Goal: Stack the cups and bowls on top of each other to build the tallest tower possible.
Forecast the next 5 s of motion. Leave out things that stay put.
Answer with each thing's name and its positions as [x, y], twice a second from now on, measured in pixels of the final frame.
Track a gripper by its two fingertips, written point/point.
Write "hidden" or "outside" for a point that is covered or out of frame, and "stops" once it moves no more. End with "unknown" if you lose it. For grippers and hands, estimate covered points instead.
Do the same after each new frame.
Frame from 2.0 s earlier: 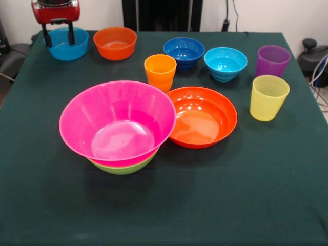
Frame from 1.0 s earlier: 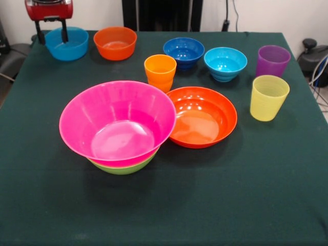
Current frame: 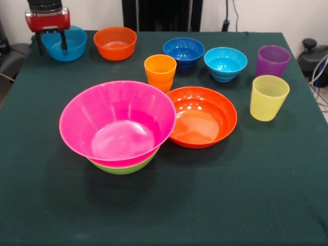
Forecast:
translucent blue bowl: [64, 44] [74, 46] [85, 51] [89, 54] [93, 55] [99, 53] [102, 50] [104, 48] [110, 40] [116, 29] [124, 24]
small translucent orange bowl: [115, 44] [119, 44] [129, 47] [132, 47] [133, 47] stops
gripper: [67, 54]/[51, 56] [80, 60]/[65, 62] [73, 62]/[73, 62] [75, 63]/[75, 63] [78, 64]/[78, 64] [84, 60]/[84, 60] [85, 58]/[85, 58] [87, 57]/[87, 57] [92, 50]/[92, 50] [96, 36]/[96, 36] [101, 31]/[101, 31]

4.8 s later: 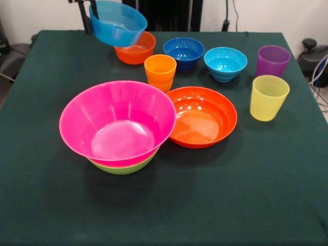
translucent blue bowl: [118, 24] [131, 25] [139, 28] [141, 31] [134, 26] [123, 25] [122, 26] [129, 26] [133, 29] [131, 32] [129, 38]
gripper: [98, 32]/[98, 32] [106, 32]/[106, 32] [121, 38]/[121, 38] [122, 42]/[122, 42] [115, 36]/[115, 36] [102, 33]/[102, 33] [98, 35]/[98, 35] [107, 36]/[107, 36] [111, 38]/[111, 38] [108, 40]/[108, 40] [104, 48]/[104, 48]

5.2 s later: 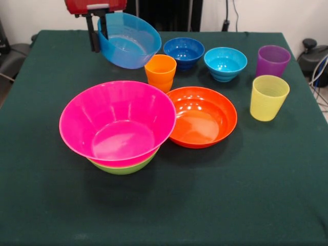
translucent blue bowl: [129, 40] [138, 44] [140, 45] [138, 46] [139, 48] [145, 50] [146, 52] [142, 58] [132, 72] [131, 92] [146, 100]
gripper: [105, 50]/[105, 50] [113, 54]/[113, 54] [114, 55]/[114, 55] [112, 56]/[112, 56] [111, 58]/[111, 58] [118, 60]/[118, 60] [118, 60]/[118, 60] [112, 69]/[112, 69] [100, 86]/[100, 86] [101, 107]/[101, 107] [123, 116]/[123, 116]

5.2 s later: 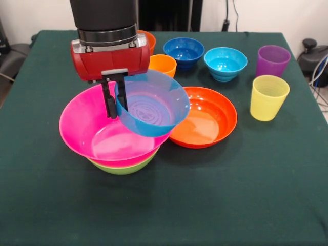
translucent blue bowl: [152, 103] [151, 98] [131, 84] [117, 87] [116, 96] [115, 102] [118, 106] [117, 106] [110, 104] [102, 100] [100, 98]
gripper: [122, 116]/[122, 116] [121, 111]/[121, 111] [99, 93]/[99, 93] [86, 99]/[86, 99] [90, 109]/[90, 109] [83, 112]/[83, 112] [91, 117]/[91, 117] [90, 117]/[90, 117] [82, 114]/[82, 114] [73, 109]/[73, 109] [69, 106]/[69, 106]

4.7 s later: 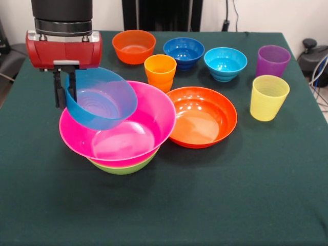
translucent blue bowl: [101, 98] [99, 98] [104, 101] [115, 107] [119, 107] [110, 106] [90, 119] [110, 133] stops
gripper: [72, 108]/[72, 108] [68, 107]/[68, 107] [72, 109]/[72, 109] [84, 114]/[84, 114] [93, 114]/[93, 114] [83, 112]/[83, 112] [84, 113]/[74, 112] [91, 113]/[66, 112] [91, 113]/[66, 112] [95, 110]/[70, 109] [121, 88]/[97, 87]

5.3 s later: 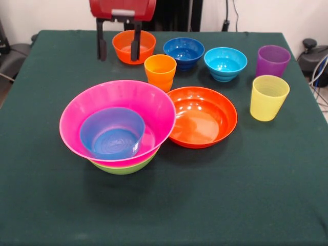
gripper: [134, 56]/[110, 55] [135, 42]/[111, 41] [138, 42]/[114, 41] [138, 42]/[114, 41] [156, 43]/[132, 42] [181, 51]/[159, 51] [171, 65]/[150, 66] [166, 72]/[146, 72] [167, 73]/[147, 74] [159, 74]/[139, 74] [121, 64]/[100, 62]

